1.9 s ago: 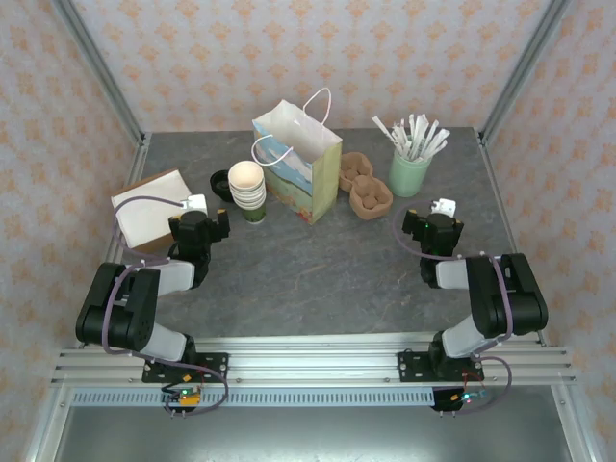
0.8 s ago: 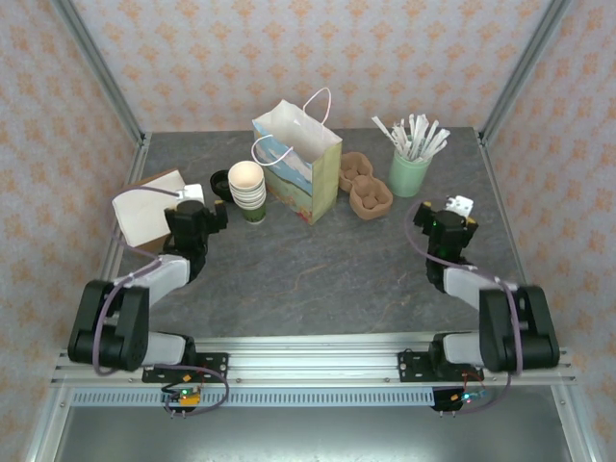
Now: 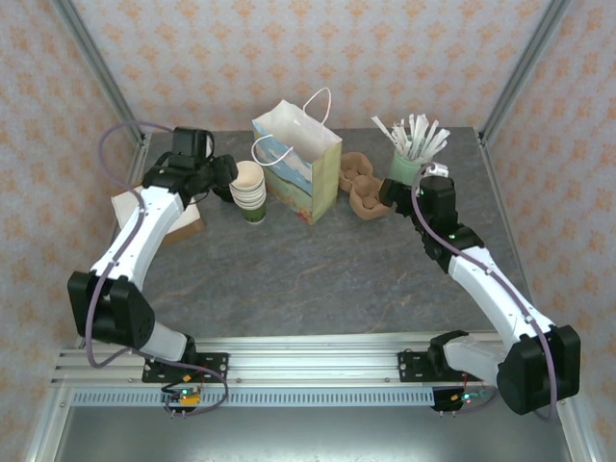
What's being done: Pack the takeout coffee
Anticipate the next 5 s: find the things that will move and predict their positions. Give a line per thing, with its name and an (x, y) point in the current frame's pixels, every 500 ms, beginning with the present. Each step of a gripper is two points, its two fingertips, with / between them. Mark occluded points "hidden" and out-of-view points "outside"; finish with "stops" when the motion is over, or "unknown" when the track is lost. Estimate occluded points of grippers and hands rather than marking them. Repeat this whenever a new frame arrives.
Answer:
green paper cup: (247, 183) (247, 183) (247, 182) (246, 181) (231, 165) (276, 208) (310, 254) (314, 264) stops
robot's left gripper: (212, 172)/(230, 167) (223, 175)/(233, 173) (228, 176)/(233, 175) (228, 174)/(229, 174) (214, 158)/(215, 158) (246, 200)/(246, 200) (302, 246)/(302, 246) (291, 249)/(307, 253) (193, 191)/(215, 183) (195, 178)/(212, 168) (206, 185)/(218, 178)
robot's right gripper: (389, 183)/(421, 192) (377, 183)/(409, 190) (377, 185)/(410, 191) (377, 186)/(410, 192) (378, 185)/(411, 191) (380, 180)/(415, 185) (389, 187)/(426, 193) (389, 190)/(426, 195) (366, 191)/(400, 191) (356, 193)/(389, 192) (358, 192)/(392, 192)

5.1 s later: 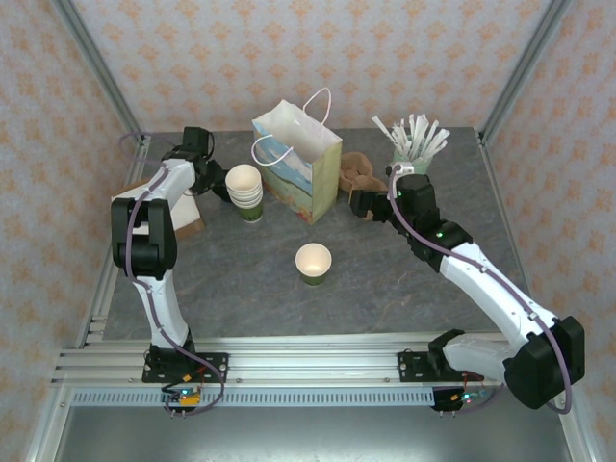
black cup lid: (224, 183) (224, 183) (224, 180) (219, 160) (221, 144) (269, 159) (278, 158) (293, 152) stops
robot's left gripper: (207, 185)/(217, 179) (210, 183)/(216, 180) (212, 181)/(215, 179) (197, 160)/(199, 159) (211, 150)/(213, 148) (259, 166)/(260, 165) (272, 167)/(273, 166) (291, 160)/(291, 160) stops
robot's right gripper: (358, 192)/(392, 192) (358, 194)/(392, 193) (357, 195)/(392, 194) (357, 192)/(391, 192) (322, 160)/(347, 162) (283, 163)/(298, 166) (299, 161)/(317, 170) (297, 139)/(305, 161) (298, 136)/(303, 158) (302, 141)/(308, 163) (297, 143)/(302, 163)

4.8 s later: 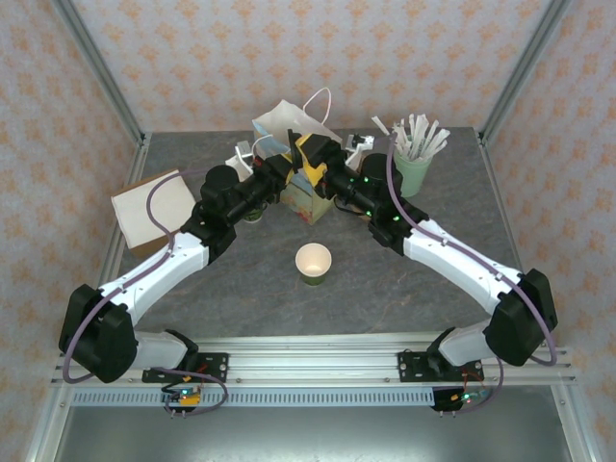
black cup lid: (295, 151) (294, 152) (294, 153) (306, 152) (320, 193) (320, 243) (316, 257) stops
robot's left gripper: (295, 160)/(295, 160) (296, 162)/(296, 162) (296, 162)/(296, 162) (296, 168)/(297, 163) (270, 181)/(279, 171) (235, 193)/(251, 185) (236, 197)/(253, 190) stops
robot's right gripper: (299, 142)/(304, 163) (297, 143)/(302, 163) (298, 144)/(302, 162) (303, 144)/(307, 159) (335, 175)/(350, 180) (313, 255)/(331, 242) (310, 258)/(327, 244) (310, 261)/(326, 247) stops

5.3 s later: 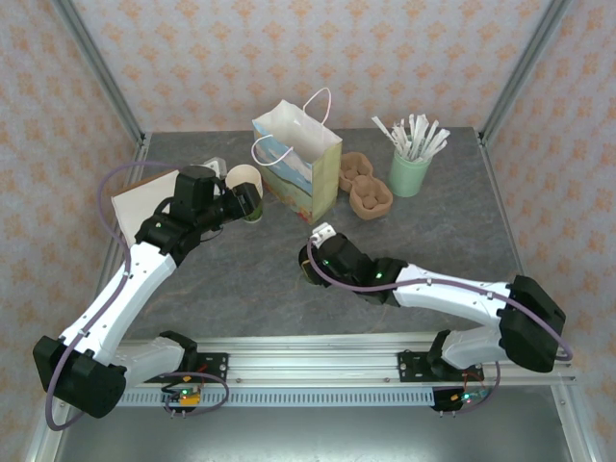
green paper cup: (316, 264) (315, 264) (315, 264) (316, 264) (315, 264) (311, 262) (307, 259) (302, 256) (297, 253) stops
black cup lid: (317, 259) (315, 259) (315, 259) (317, 259) (315, 259) (311, 257) (307, 254) (302, 250) (296, 246) stops
robot's left gripper: (238, 199)/(255, 192) (239, 199)/(256, 192) (240, 200)/(257, 193) (243, 202)/(260, 194) (246, 200)/(263, 192) (245, 199)/(262, 191) (244, 199)/(261, 191) (233, 201)/(251, 193) (226, 199)/(244, 191) (225, 198)/(243, 191) (232, 200)/(253, 193)
robot's right gripper: (311, 262)/(328, 251) (310, 262)/(328, 251) (310, 262)/(327, 252) (310, 263)/(329, 254) (310, 262)/(329, 255) (310, 262)/(328, 253) (309, 258)/(327, 251) (293, 249)/(312, 241) (285, 250)/(309, 240) (285, 251)/(313, 239) (293, 233)/(325, 222)

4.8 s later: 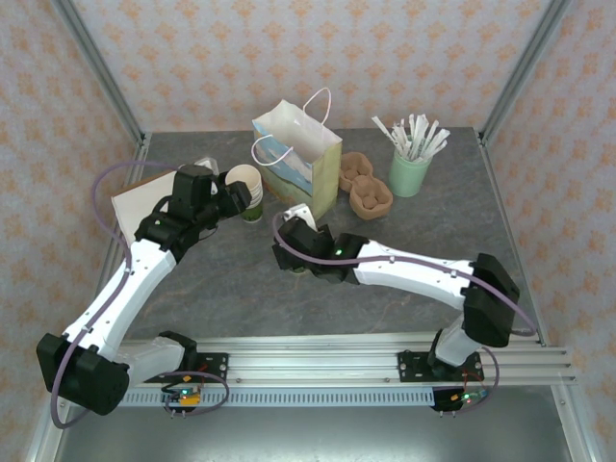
brown pulp cup carrier: (364, 185) (364, 185) (364, 185) (364, 185) (364, 185) (364, 185) (364, 185) (365, 184) (365, 183) (366, 179) (368, 171)
robot's left gripper: (226, 198)/(244, 191) (250, 192)/(273, 189) (253, 187)/(277, 184) stops
robot's right gripper: (284, 246)/(313, 234) (343, 203)/(376, 200) (366, 189)/(389, 189) (356, 177)/(373, 175) (355, 180)/(369, 177) (356, 181)/(369, 178) (356, 181)/(368, 177) (357, 181)/(368, 178) (359, 181)/(367, 178) (360, 176)/(368, 173) (363, 168)/(371, 166)

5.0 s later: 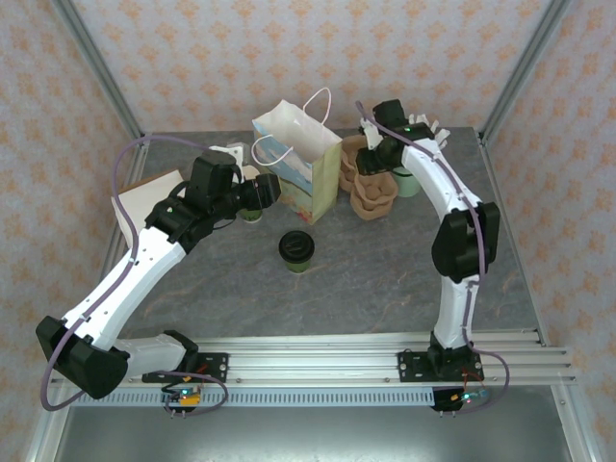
brown pulp cup carrier: (368, 171) (374, 181) (372, 196) (373, 197) (373, 199) (377, 196) (397, 188) (415, 179) (418, 175) (414, 171) (396, 165)
printed paper bag: (298, 164) (298, 164) (298, 164) (298, 164) (299, 163) (302, 162) (313, 179) (318, 185) (329, 188) (340, 191) (340, 199)
robot's left gripper: (250, 185)/(275, 182) (252, 177)/(277, 173) (250, 159)/(274, 152) (258, 142)/(281, 134) (266, 138)/(280, 134) (282, 135)/(282, 135) (295, 149)/(295, 149) (306, 153)/(306, 153) (310, 141)/(311, 141) (314, 161)/(314, 161) (320, 168)/(320, 168)
robot's right gripper: (363, 168)/(371, 166) (370, 178)/(379, 178) (368, 194)/(377, 194) (369, 194)/(378, 195) (369, 197)/(378, 197) (373, 193)/(382, 194) (389, 186)/(399, 186) (414, 175)/(425, 176) (414, 174)/(425, 175) (412, 169)/(423, 169) (411, 157)/(422, 158)

